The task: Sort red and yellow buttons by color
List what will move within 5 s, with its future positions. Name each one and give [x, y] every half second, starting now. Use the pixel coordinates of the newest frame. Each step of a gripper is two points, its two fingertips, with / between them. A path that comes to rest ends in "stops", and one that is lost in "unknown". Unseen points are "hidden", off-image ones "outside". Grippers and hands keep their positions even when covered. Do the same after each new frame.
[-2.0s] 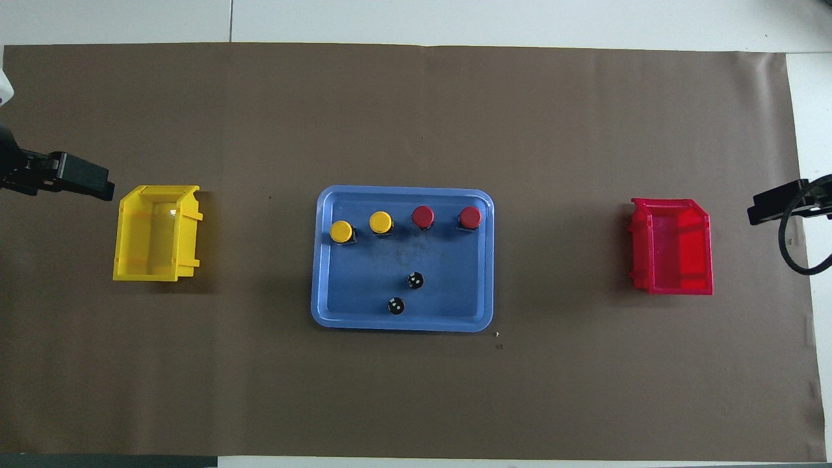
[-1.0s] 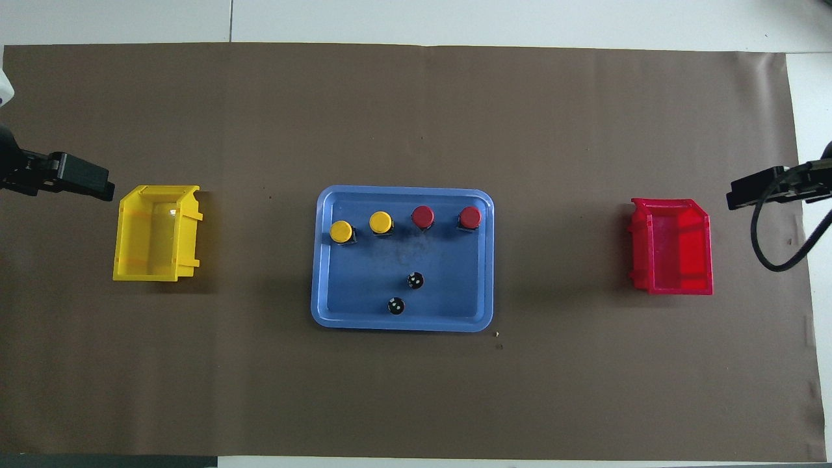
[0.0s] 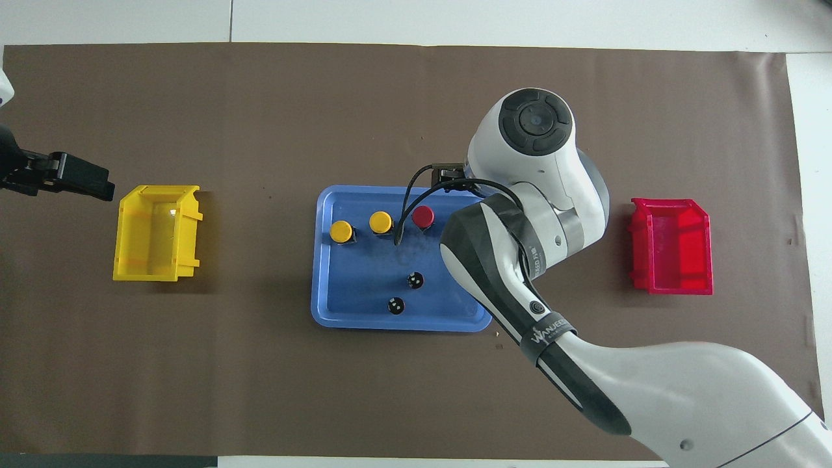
red button: hidden [469, 218] hidden [552, 211] [676, 212] [678, 240] [676, 257] stops
yellow button: [342, 233] [342, 233] [342, 233] [342, 233] [342, 233] [342, 233] hidden [334, 229] [217, 236] [136, 247] [152, 253]
robot's left gripper: [104, 190]/[33, 187] [104, 190]/[33, 187] [103, 194]/[32, 190] [208, 195]/[143, 191] [342, 223]/[301, 225] [355, 223]/[317, 225] [359, 227]/[326, 230] [339, 221]/[317, 224] [139, 207]/[112, 206] [138, 244]/[116, 243] [162, 251]/[142, 250]
robot's right gripper: [498, 188]/[449, 186] [491, 210]/[446, 210] [483, 216]/[456, 215] [543, 180]/[518, 181] [715, 206]/[691, 209] [697, 236]/[676, 240] [693, 252]/[673, 255] [690, 253]/[664, 258] [672, 207]/[631, 214] [472, 198]/[430, 198] [441, 205]/[403, 205]

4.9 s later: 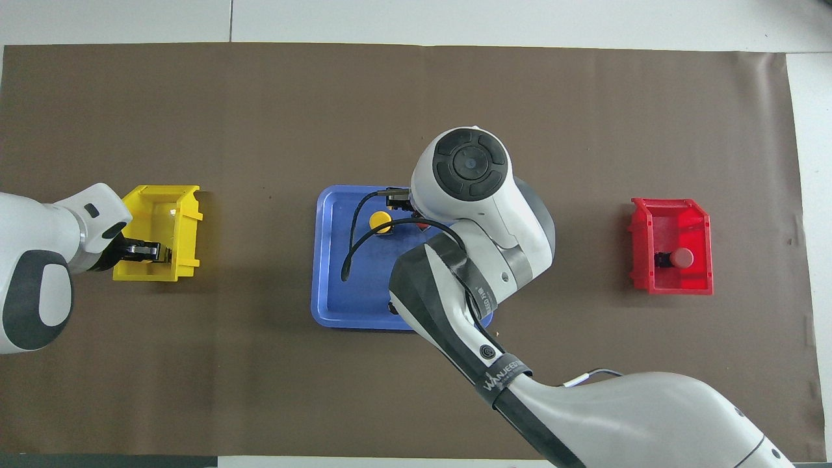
red button: [422, 217] hidden hidden hidden hidden [689, 201] [683, 225] [671, 230] stops
yellow button: [381, 222] [381, 222] [381, 222] [381, 222] [381, 222] [381, 222] hidden hidden [170, 177] [157, 189] [151, 205]
robot's left gripper: [159, 251]/[138, 250] [166, 249]/[137, 248] [130, 223]/[81, 220] [126, 195]/[65, 188] [307, 192]/[255, 194] [398, 215]/[350, 219] [393, 213]/[356, 217] [386, 221]/[366, 223] [259, 177]/[234, 177] [145, 180]/[121, 178] [151, 202]/[129, 199]
robot's right gripper: [445, 203]/[406, 202] [441, 207]/[404, 207] [440, 210]/[407, 210] [437, 209]/[416, 209] [624, 173]/[598, 176] [708, 191]/[685, 197] [696, 216]/[674, 222] [677, 219]/[657, 225] [676, 226]/[656, 231] [707, 220]/[667, 231] [802, 200]/[740, 214]

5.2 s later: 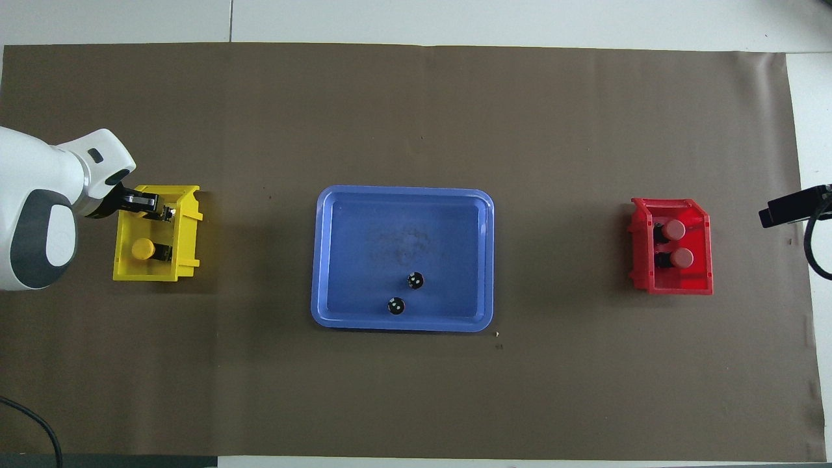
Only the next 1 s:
robot's left gripper: [153, 205]/[131, 203] [162, 209]/[135, 206] [155, 198]/[117, 194]
robot's right gripper: outside/[772, 217] outside/[790, 212] outside/[787, 214]

